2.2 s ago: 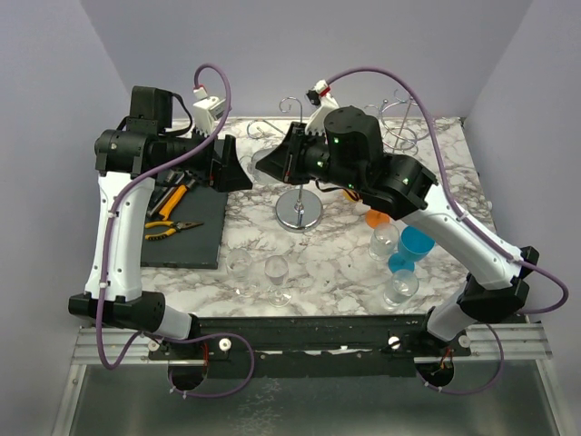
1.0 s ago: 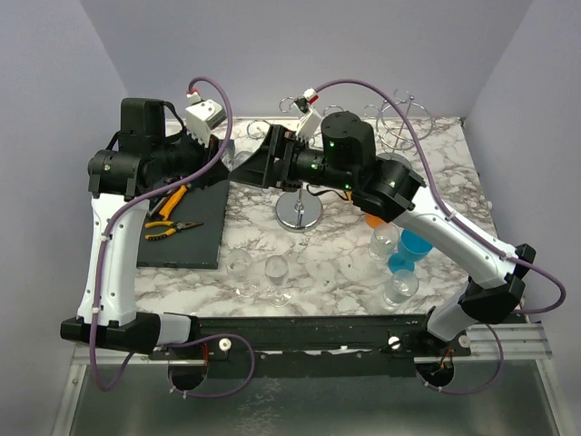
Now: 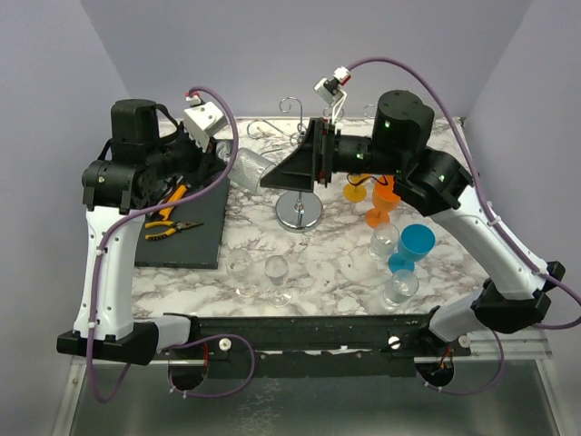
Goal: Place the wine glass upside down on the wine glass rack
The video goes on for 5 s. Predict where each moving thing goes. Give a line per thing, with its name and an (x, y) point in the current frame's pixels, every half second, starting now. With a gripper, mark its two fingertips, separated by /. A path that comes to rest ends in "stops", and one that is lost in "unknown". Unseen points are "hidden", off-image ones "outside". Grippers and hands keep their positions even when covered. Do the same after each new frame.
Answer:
clear ribbed goblet: (246, 167) (241, 179) (237, 192) (233, 199) (233, 198) (250, 203) (283, 206) (290, 196) (288, 188) (284, 182) (280, 178)
robot's left gripper: (225, 162)/(227, 163) (224, 180)/(225, 183) (219, 177)/(220, 180) (222, 170)/(223, 173) (225, 172)/(225, 174) (226, 162)/(229, 181) (218, 140)/(234, 182) (219, 122)/(238, 145) (221, 110)/(243, 124) (232, 113)/(247, 122) (239, 121)/(250, 128)
robot's right gripper: (262, 179)/(272, 173) (260, 173)/(284, 162) (245, 206)/(262, 193) (237, 229)/(247, 206) (230, 227)/(238, 202) (242, 226)/(251, 207) (279, 228)/(294, 213) (279, 211)/(296, 199) (273, 201)/(292, 190) (268, 199)/(287, 191) (266, 191)/(285, 183)

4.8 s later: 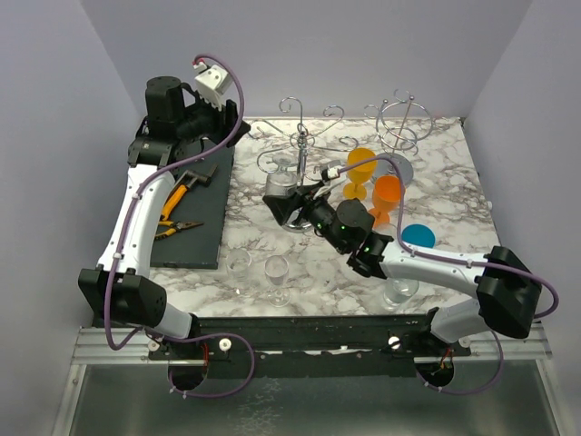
clear ribbed goblet: (281, 180) (279, 175) (275, 169) (281, 168) (286, 167) (282, 169) (279, 166) (270, 172) (270, 177) (271, 178) (278, 181)
robot's left gripper: (236, 117)/(250, 126) (245, 123)/(251, 128) (249, 123)/(251, 125) (253, 129)/(254, 130) (257, 132)/(257, 133) (258, 133)/(258, 133) (257, 137)/(258, 137) (260, 137)/(260, 137) stops
robot's right gripper: (267, 194)/(286, 186) (264, 189)/(283, 181) (260, 184)/(280, 176) (257, 175)/(278, 167) (272, 175)/(295, 171) (267, 183)/(289, 177) (263, 177)/(287, 171) (255, 188)/(277, 177) (258, 193)/(279, 180) (259, 192)/(279, 177) (268, 198)/(288, 182)

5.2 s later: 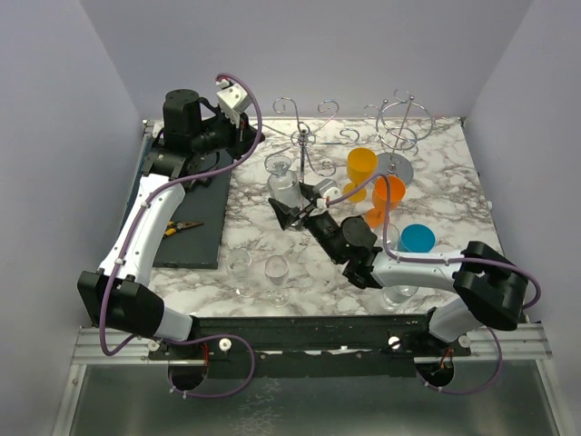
clear ribbed goblet: (282, 183) (281, 183) (279, 180) (273, 180) (273, 180) (276, 180) (276, 179) (275, 177) (264, 170) (259, 166) (256, 164)
robot's left gripper: (263, 136)/(263, 136) (263, 135)/(263, 136) (262, 134)/(262, 134) (259, 131)/(262, 133) (245, 127)/(261, 137) (244, 150)/(253, 155) (248, 149)/(255, 151) (250, 142)/(256, 144) (250, 135)/(256, 137) (250, 128)/(256, 131) (235, 118)/(255, 128)
robot's right gripper: (271, 197)/(292, 182) (270, 196)/(290, 184) (269, 207)/(297, 192) (288, 197)/(318, 183) (274, 150)/(311, 138) (319, 103)/(350, 101) (323, 100)/(346, 100) (322, 106)/(336, 107) (331, 110)/(337, 111) (337, 117)/(342, 118) (338, 117)/(350, 119)

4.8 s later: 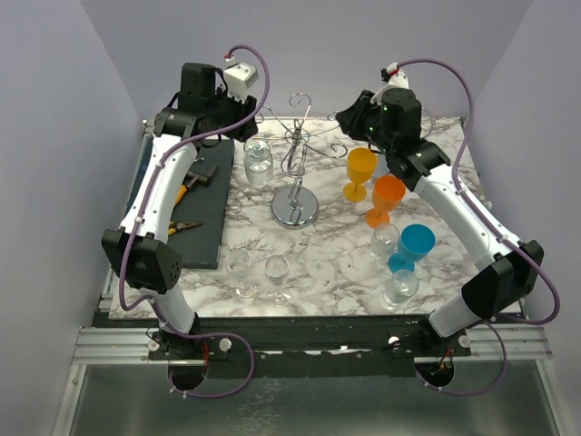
clear champagne flute: (277, 278) (277, 278) (277, 278) (277, 278) (277, 278) (277, 276) (281, 243) (295, 189) (285, 151) (265, 138) (256, 145)
robot's left gripper: (245, 123)/(256, 129) (220, 112)/(248, 126) (168, 127)/(201, 132) (168, 132)/(202, 136) (170, 138)/(203, 141) (171, 139)/(205, 143) (179, 136)/(211, 141) (193, 133)/(221, 141) (209, 136)/(232, 147) (220, 136)/(229, 142) (220, 138)/(226, 143)
robot's right gripper: (338, 117)/(344, 118) (342, 114)/(370, 118) (327, 146)/(362, 141) (289, 227)/(314, 214) (275, 255)/(292, 244) (278, 262)/(288, 255) (294, 234)/(296, 232) (324, 179)/(327, 177) (318, 145)/(321, 143) (296, 134)/(299, 133) (287, 141)/(290, 139)

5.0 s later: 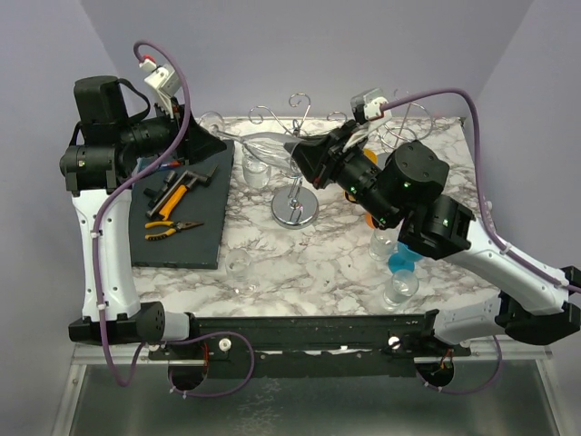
clear champagne flute: (256, 145) (253, 153) (252, 172) (243, 178) (240, 182) (244, 186) (273, 189) (307, 187) (313, 180) (296, 176) (285, 179)
robot's left gripper: (220, 138)/(226, 143) (215, 141)/(216, 142) (209, 127)/(210, 130) (218, 130)/(219, 133) (218, 130)/(219, 133) (217, 120)/(224, 141) (214, 103)/(236, 148) (206, 98)/(234, 122) (200, 109)/(230, 126) (200, 112)/(230, 128) (201, 118)/(230, 133)
robot's right gripper: (287, 141)/(290, 139) (273, 161)/(298, 147) (288, 218)/(314, 186) (243, 209)/(268, 176) (237, 222)/(256, 195) (244, 218)/(256, 202) (274, 219)/(289, 206) (306, 214)/(323, 204) (304, 207)/(321, 198) (290, 201)/(305, 191) (282, 203)/(296, 192)

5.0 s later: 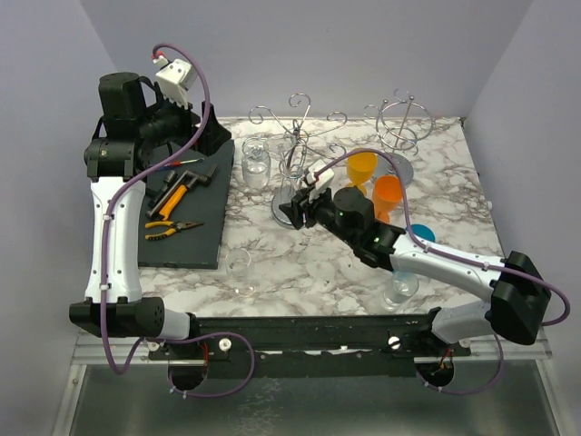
clear champagne flute: (285, 179) (289, 184) (294, 189) (296, 193) (294, 191) (293, 191) (294, 191) (294, 191) (293, 191) (288, 190) (282, 189)
robot's left gripper: (201, 118)/(230, 133) (201, 118)/(230, 133) (200, 118)/(230, 133) (200, 119)/(230, 134) (201, 120)/(231, 134) (224, 107)/(252, 122) (276, 121)/(295, 137) (288, 129)/(300, 138) (294, 130)/(302, 137) stops
robot's right gripper: (282, 203)/(296, 191) (286, 209)/(300, 196) (292, 210)/(306, 199) (287, 215)/(308, 200) (292, 201)/(317, 185) (315, 127)/(347, 118) (338, 100)/(365, 101) (331, 108)/(345, 109) (335, 111)/(337, 111) (343, 116)/(344, 116) (347, 126)/(348, 126)

